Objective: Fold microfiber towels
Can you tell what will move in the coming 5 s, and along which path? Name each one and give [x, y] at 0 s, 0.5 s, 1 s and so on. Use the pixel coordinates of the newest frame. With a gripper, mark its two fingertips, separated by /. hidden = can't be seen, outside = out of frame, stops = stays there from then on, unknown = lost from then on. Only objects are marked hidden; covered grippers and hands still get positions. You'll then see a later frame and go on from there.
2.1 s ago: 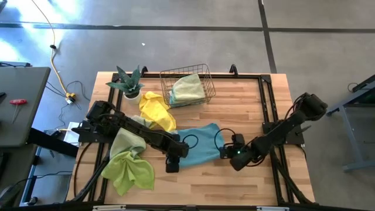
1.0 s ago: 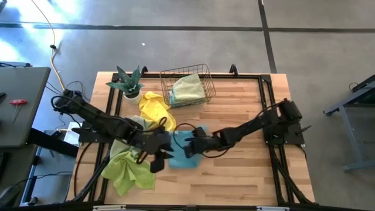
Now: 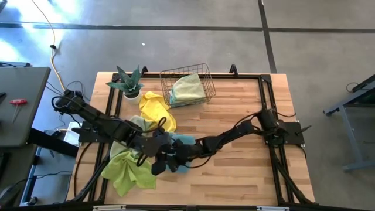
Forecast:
blue microfiber towel: [179, 152] [178, 152] [178, 152] [181, 152] [189, 151] [202, 149] stops
robot's left gripper: [174, 154]/[174, 159] [174, 154]/[174, 159] [171, 155]/[171, 160] [170, 155]/[170, 160] [170, 155]/[171, 160] [172, 154]/[172, 160] [194, 150]/[194, 155] [197, 147]/[197, 151] [194, 147]/[195, 151] stops
robot's right gripper: [168, 164]/[168, 164] [167, 165]/[168, 164] [174, 167]/[176, 162] [182, 158]/[185, 153] [205, 155]/[206, 150] [217, 151]/[219, 146] [218, 153]/[221, 152] [218, 148]/[225, 147] [212, 147]/[218, 146] [208, 148]/[213, 147] [210, 147]/[211, 147]

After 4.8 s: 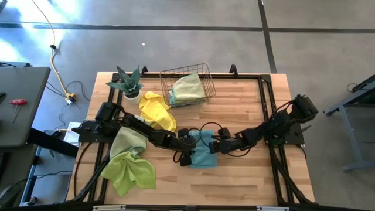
blue microfiber towel: [203, 149] [204, 149] [200, 148] [196, 130] [188, 91] [187, 85] [187, 79] [186, 73] [187, 74] [186, 77] [184, 81]
robot's left gripper: [194, 147]/[194, 151] [198, 149]/[198, 153] [196, 137]/[196, 141] [183, 123]/[185, 127] [187, 119]/[190, 123] [193, 104]/[196, 108] [196, 108]/[199, 112] [170, 88]/[174, 93] [146, 79]/[149, 84] [145, 81]/[148, 86] [159, 86]/[162, 91]
robot's right gripper: [209, 147]/[212, 147] [211, 146]/[211, 146] [205, 144]/[205, 144] [197, 125]/[197, 125] [193, 88]/[193, 88] [191, 76]/[191, 76] [197, 65]/[197, 65] [192, 66]/[192, 66] [189, 66]/[189, 66] [189, 79]/[189, 79] [187, 85]/[187, 85]

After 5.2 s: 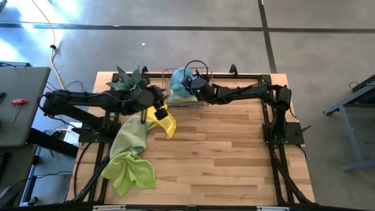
blue microfiber towel: [182, 82] [179, 80] [187, 60] [191, 44] [200, 38] [196, 43] [194, 45] [194, 47] [193, 53] [199, 47] [206, 55]
robot's left gripper: [166, 90]/[168, 95] [182, 95]/[182, 97] [184, 88]/[186, 92] [195, 73]/[195, 73] [196, 66]/[194, 66] [197, 63]/[194, 63] [197, 62]/[195, 63] [197, 60]/[195, 62] [199, 58]/[195, 62] [203, 86]/[198, 87] [204, 78]/[202, 86]
robot's right gripper: [184, 84]/[184, 84] [184, 74]/[184, 74] [191, 61]/[192, 61] [202, 39]/[202, 39] [209, 33]/[209, 33] [206, 38]/[206, 38] [205, 40]/[205, 40] [203, 42]/[203, 42] [201, 44]/[201, 44] [205, 40]/[205, 40] [209, 47]/[209, 47]

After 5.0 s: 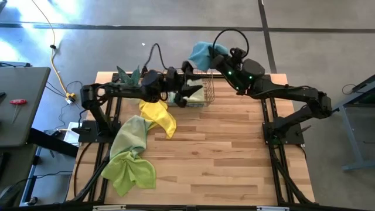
blue microfiber towel: [206, 55] [211, 55] [203, 61] [201, 63] [199, 65] [198, 66] [202, 69] stops
robot's left gripper: [204, 78]/[202, 86] [206, 62]/[211, 71] [207, 63]/[212, 71] [191, 54]/[197, 60] [197, 61]/[201, 66] [195, 66]/[199, 73] [196, 66]/[200, 73] [200, 69]/[204, 76] [201, 67]/[205, 74] [195, 67]/[200, 74] [196, 74]/[200, 80]
robot's right gripper: [209, 47]/[209, 47] [213, 47]/[213, 47] [205, 52]/[205, 52] [203, 52]/[203, 52] [203, 57]/[203, 57] [203, 61]/[203, 61] [203, 64]/[203, 64] stops

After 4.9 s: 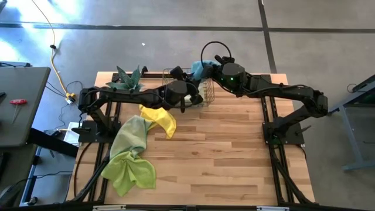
blue microfiber towel: [202, 71] [203, 74] [201, 84] [199, 91] [200, 94] [198, 96] [196, 97] [193, 89] [186, 82] [183, 78] [185, 86]
robot's left gripper: [196, 73]/[200, 80] [198, 78]/[198, 78] [195, 86]/[195, 86] [193, 89]/[193, 89] [191, 89]/[191, 89] [192, 89]/[192, 89] [191, 90]/[191, 90] [188, 86]/[188, 86] [179, 74]/[179, 74] [175, 65]/[175, 65] [176, 73]/[176, 73]
robot's right gripper: [204, 64]/[204, 64] [205, 67]/[205, 67] [201, 81]/[201, 81] [195, 87]/[199, 86] [205, 101]/[207, 96] [210, 99]/[212, 93] [208, 99]/[211, 94] [206, 93]/[206, 92] [201, 87]/[201, 87] [197, 75]/[197, 75] [198, 79]/[198, 79]

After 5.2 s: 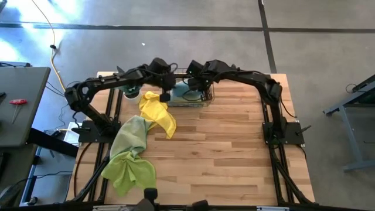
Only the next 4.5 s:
robot's left gripper: [177, 87]/[177, 87] [180, 92]/[180, 93] [171, 94]/[172, 99] [173, 88]/[174, 93] [186, 94]/[187, 98] [188, 90]/[189, 94] [172, 105]/[173, 110] [153, 137]/[153, 142] [139, 151]/[140, 156] [134, 152]/[135, 158]
robot's right gripper: [200, 89]/[200, 89] [199, 97]/[199, 94] [200, 98]/[200, 92] [201, 86]/[201, 79] [203, 93]/[204, 87] [204, 98]/[206, 92] [203, 99]/[205, 93] [193, 107]/[195, 102] [176, 124]/[180, 119] [170, 136]/[174, 133]

